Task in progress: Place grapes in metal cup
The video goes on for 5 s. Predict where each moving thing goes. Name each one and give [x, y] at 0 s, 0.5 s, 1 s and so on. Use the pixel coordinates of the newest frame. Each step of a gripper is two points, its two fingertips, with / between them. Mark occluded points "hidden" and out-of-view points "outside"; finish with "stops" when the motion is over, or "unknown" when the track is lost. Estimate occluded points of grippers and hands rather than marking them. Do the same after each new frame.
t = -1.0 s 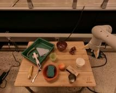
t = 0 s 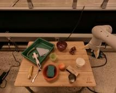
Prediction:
robot's right gripper: [95, 59]/[83, 52] [95, 59]/[83, 52] [95, 59]/[83, 52] [95, 59]/[83, 52] [90, 59]/[78, 53] [81, 56]/[71, 51] [80, 53]/[71, 48] [79, 54]/[70, 49] [78, 54]/[69, 50] [75, 54]/[71, 52] [74, 51]/[73, 50]

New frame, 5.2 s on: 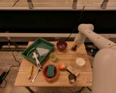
purple grapes: [74, 48] [76, 50] [77, 58] [77, 67] [77, 73] [76, 77] [75, 78] [74, 77] [73, 77] [73, 77] [72, 76]
robot's right gripper: [75, 50]/[74, 49] [77, 51]/[76, 51] [78, 59]/[77, 59] [79, 67]/[78, 67] [78, 74]/[77, 74] [77, 78]/[76, 78] [76, 78]/[75, 78] [76, 78]/[73, 78] [79, 77]/[68, 77] [81, 76]/[67, 76] [82, 72]/[68, 72]

